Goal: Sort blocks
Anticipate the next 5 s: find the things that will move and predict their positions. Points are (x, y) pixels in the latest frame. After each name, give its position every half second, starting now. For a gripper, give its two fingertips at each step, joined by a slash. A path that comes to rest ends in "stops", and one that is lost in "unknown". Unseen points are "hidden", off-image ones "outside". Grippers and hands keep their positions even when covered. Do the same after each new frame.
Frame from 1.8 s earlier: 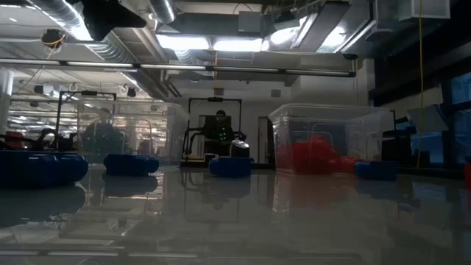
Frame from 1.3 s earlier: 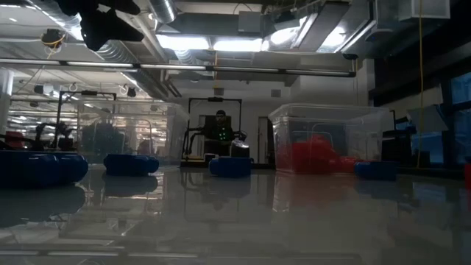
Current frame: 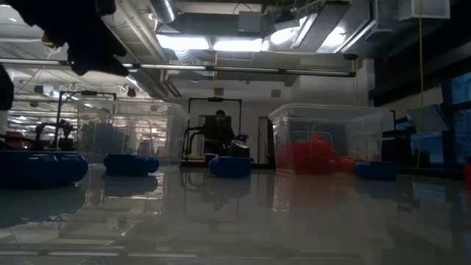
blue toy block: (230, 167) (230, 167) (230, 167) (230, 164) (230, 161) (222, 161) (217, 162) (219, 164) (222, 167) (208, 150) (194, 133)
robot's left gripper: (129, 73)/(127, 55) (120, 115)/(121, 106) (124, 116)/(122, 109) (125, 114)/(125, 107) (121, 118)/(120, 111) (120, 119)/(118, 112) (120, 120)/(118, 113) (120, 119)/(118, 113) (120, 120)/(118, 113) (116, 119)/(112, 112) (111, 98)/(104, 89)
robot's right gripper: outside (293, 26)/(292, 8) (244, 116)/(226, 96) (247, 146)/(220, 130) (245, 160)/(223, 147) (233, 171)/(214, 158) (222, 164)/(207, 151) (225, 168)/(206, 150) (221, 169)/(207, 154) (214, 177)/(204, 168) (192, 135)/(188, 130)

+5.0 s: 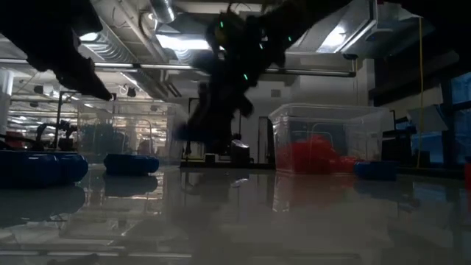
blue toy block: (194, 133) (135, 152) (135, 158) (135, 158) hidden hidden (135, 158) stops
blue toy block: (131, 164) (123, 165) (123, 165) (123, 165) (123, 165) (122, 166) (130, 119) (160, 73) (160, 106) (153, 158) (153, 160)
robot's left gripper: (111, 98)/(104, 89) (104, 101)/(97, 93) (98, 114)/(93, 109) (89, 147)/(82, 146) (94, 161)/(89, 162) (100, 158)/(95, 158) (98, 159)/(93, 159) (93, 163)/(89, 164) (93, 163)/(90, 163) (92, 164)/(88, 164) (87, 157)/(76, 152)
robot's right gripper: (192, 135)/(188, 130) (163, 75)/(164, 71) (163, 107)/(158, 102) (121, 141)/(137, 131) (104, 164)/(130, 153) (101, 175)/(124, 166) (111, 147)/(127, 138) (146, 68)/(159, 65) (154, 80)/(169, 76) (145, 57)/(153, 59) (114, 75)/(116, 74)

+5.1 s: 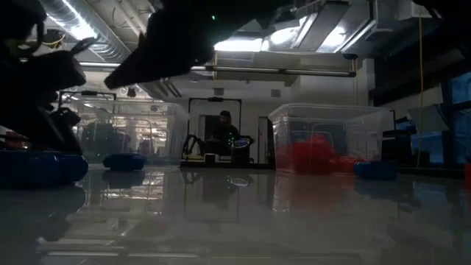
blue toy block: (41, 169) (41, 169) (41, 169) (41, 169) (41, 169) (63, 135) (99, 79) (137, 88) (165, 109) (156, 160) (156, 160)
robot's left gripper: (81, 155)/(65, 150) (27, 164)/outside (28, 171)/outside (37, 176)/outside (42, 170)/outside (37, 171)/outside (36, 164)/outside (59, 153)/(31, 151) (82, 142)/(66, 140) (117, 124)/(114, 123) (123, 131)/(130, 134)
robot's right gripper: (108, 80)/(111, 78) (1, 83)/(60, 97) outside/(60, 132) outside/(63, 163) (5, 177)/(64, 166) (7, 173)/(62, 158) (82, 94)/(106, 86) (139, 89)/(151, 81) (156, 94)/(167, 88) (176, 81)/(179, 74) (184, 121)/(178, 107)

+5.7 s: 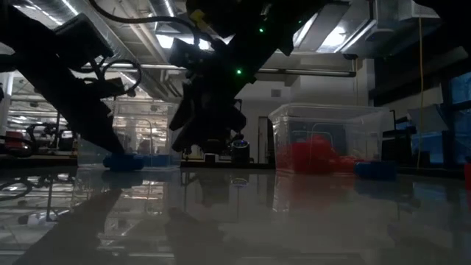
blue toy block: (125, 162) (130, 163) (113, 166) (113, 166) (113, 166) (113, 166) (108, 164) (110, 150) (138, 85) (168, 64) (166, 91)
robot's left gripper: (119, 150)/(123, 154) (119, 157)/(117, 156) (106, 142)/(93, 132) (93, 140)/(81, 133) (90, 163)/(79, 161) (98, 165)/(89, 164) (100, 163)/(91, 162) (100, 163)/(90, 162) (90, 171)/(83, 169) stops
robot's right gripper: (175, 148)/(171, 129) (175, 148)/(171, 128) (175, 148)/(171, 128) (132, 135)/(139, 119) (101, 145)/(117, 134) (100, 158)/(116, 145) (84, 170)/(104, 158) (85, 169)/(102, 157) (116, 109)/(123, 99) (162, 63)/(173, 58) (162, 77)/(176, 73)

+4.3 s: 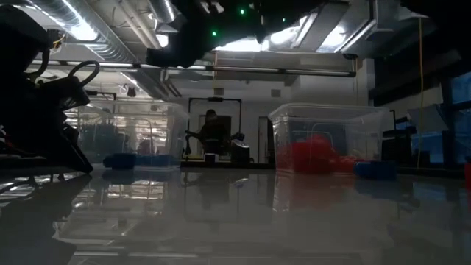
blue toy block: (163, 57) (175, 75) (152, 116) (134, 149) stops
blue toy block: (375, 170) (375, 170) (375, 170) (375, 170) (375, 170) (375, 170) (373, 170) (338, 171) (316, 171) stops
robot's right gripper: (149, 60)/(158, 53) (163, 74)/(176, 70) (161, 77)/(177, 73) (180, 54)/(185, 55) (304, 62)/(296, 65) (401, 132)/(380, 125) (397, 174)/(380, 165) (348, 159)/(331, 160) (309, 119)/(303, 121) (306, 158)/(309, 154) (315, 172)/(318, 165)

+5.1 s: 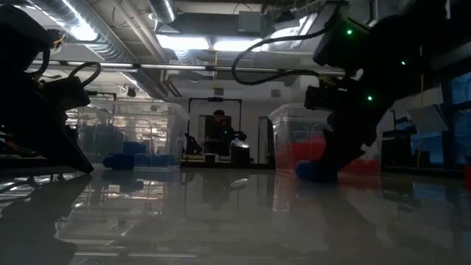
blue toy block: (316, 171) (314, 171) (271, 133) (188, 48) (174, 111) (160, 149) (157, 154) stops
robot's left gripper: (91, 171)/(85, 167) (91, 170)/(85, 166) (91, 170)/(85, 166) (91, 170)/(86, 166) (93, 168)/(88, 163) (94, 160)/(88, 156) (110, 108)/(117, 105) (116, 125)/(129, 120) (119, 133)/(129, 131) (122, 143)/(129, 142) (122, 157)/(128, 156)
robot's right gripper: (316, 181)/(320, 174) (309, 186)/(311, 178) (263, 137)/(265, 133) (181, 54)/(190, 50) (152, 75)/(167, 69) (157, 64)/(167, 59) (231, 106)/(228, 85) (253, 134)/(255, 109) (250, 131)/(253, 108) (246, 127)/(250, 104) (246, 127)/(250, 104)

